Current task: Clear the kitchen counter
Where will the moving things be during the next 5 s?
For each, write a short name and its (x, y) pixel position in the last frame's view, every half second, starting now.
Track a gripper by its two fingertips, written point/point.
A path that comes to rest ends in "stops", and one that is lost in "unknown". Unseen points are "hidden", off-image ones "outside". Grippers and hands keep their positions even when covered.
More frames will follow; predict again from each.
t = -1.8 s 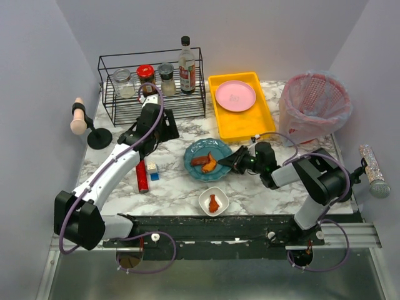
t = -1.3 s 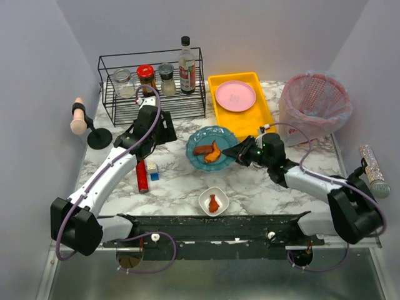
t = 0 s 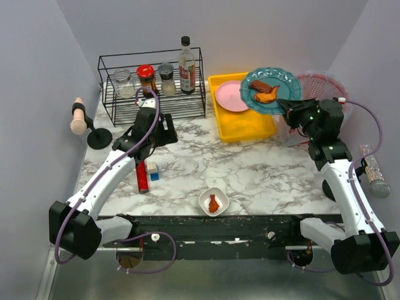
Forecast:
teal plate: (271, 91) (298, 92) (321, 93) (336, 93) (343, 87) (347, 81) (336, 71) (287, 71) (253, 77) (241, 77) (239, 82)
brown meat piece: (261, 86) (289, 86) (313, 88) (325, 91) (318, 96) (306, 102) hidden hidden hidden hidden hidden
orange chicken wing: (267, 96) (293, 95) (315, 97) (323, 99) hidden hidden hidden hidden hidden hidden hidden
robot's left gripper: (157, 138)/(176, 134) (159, 137)/(177, 134) (159, 137)/(178, 135) (161, 137)/(179, 136) (162, 137)/(180, 136) (162, 137)/(180, 136) (163, 137)/(181, 136) (164, 137)/(183, 136) stops
robot's right gripper: (280, 100)/(280, 103) (307, 101)/(307, 104) (326, 103)/(326, 107) (339, 103)/(340, 107) (348, 95)/(351, 98) (352, 89)/(355, 92) (345, 84)/(348, 87) (290, 75)/(292, 78) (250, 89)/(252, 91) (242, 82)/(244, 84) (242, 89)/(243, 91)

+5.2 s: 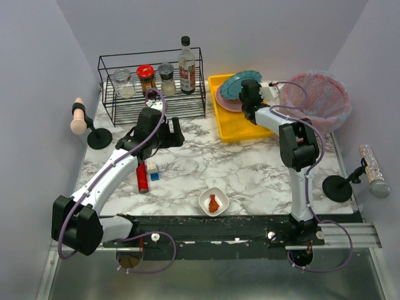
teal plate: (241, 85) (236, 91) (234, 92) (232, 94) stops
robot's left gripper: (166, 139)/(184, 138) (166, 139)/(184, 139) (166, 140)/(184, 139) (166, 140)/(184, 139) (166, 140)/(184, 139) (168, 142)/(186, 142) (186, 161)/(203, 165) (191, 162)/(207, 165) (194, 159)/(210, 162) stops
robot's right gripper: (244, 91)/(245, 93) (240, 96)/(241, 98) (235, 93)/(237, 99) (234, 92)/(239, 106) (238, 96)/(243, 111) (239, 98)/(249, 112) (236, 121)/(252, 128) (236, 171)/(251, 171) (224, 194)/(235, 192) (221, 195)/(228, 194) (223, 194)/(224, 194)

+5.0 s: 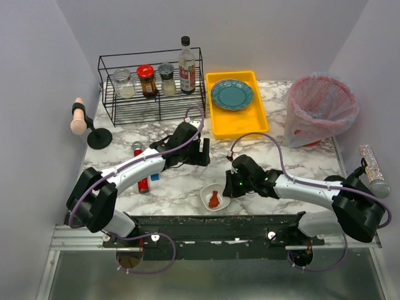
small white and green bowl: (215, 197) (230, 160) (261, 124) (300, 95) (327, 96) (344, 97) (342, 97) (339, 97) (340, 95) (348, 87) (351, 79)
chicken drumstick: (214, 200) (227, 163) (258, 128) (291, 99) hidden hidden hidden hidden hidden hidden hidden
robot's left gripper: (193, 159)/(210, 161) (187, 149)/(204, 151) (184, 148)/(201, 149) (184, 148)/(201, 150) (184, 148)/(201, 150) (184, 148)/(200, 150) (184, 149)/(201, 151) stops
robot's right gripper: (223, 194)/(224, 194) (234, 165)/(234, 165) (262, 120)/(262, 120) (315, 107)/(315, 107) (339, 106)/(339, 106) (347, 108)/(347, 108) (345, 100)/(345, 100) (346, 95)/(346, 95) (343, 97)/(343, 97) (344, 93)/(344, 93) (360, 82)/(360, 82)

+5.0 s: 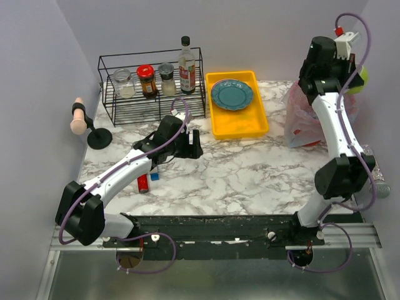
small white and green bowl: (355, 80) (293, 74) (234, 111) (222, 126) (227, 117) (228, 124) (228, 124) (233, 99) (232, 89) (229, 93) (229, 94)
robot's left gripper: (186, 150)/(203, 152) (187, 146)/(204, 148) (172, 133)/(189, 132) (168, 136)/(186, 134) (170, 138)/(187, 137) (193, 136)/(210, 138) (196, 135)/(212, 137) (185, 135)/(203, 137) (183, 141)/(201, 142) stops
robot's right gripper: (362, 81)/(362, 81) (309, 82)/(309, 82) (235, 121)/(235, 121) (229, 130)/(229, 130) (240, 120)/(240, 120) (240, 126)/(240, 126) (239, 128)/(239, 128) (248, 101)/(248, 101) (240, 94)/(240, 94) (238, 96)/(240, 97) (237, 96)/(245, 101)

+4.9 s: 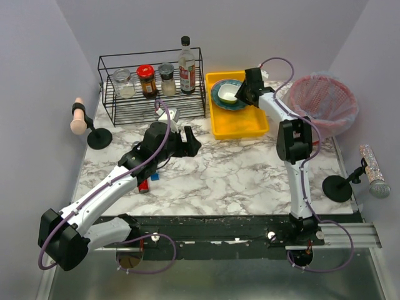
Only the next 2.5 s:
robot's left gripper: (183, 143)/(201, 144) (178, 142)/(198, 142) (169, 138)/(189, 137) (165, 144)/(185, 142) (143, 144)/(161, 137) (133, 148)/(151, 140)
robot's right gripper: (237, 96)/(243, 100) (243, 74)/(256, 81) (240, 124)/(255, 129) (252, 160)/(267, 164) (250, 160)/(266, 163) (250, 155)/(265, 156)

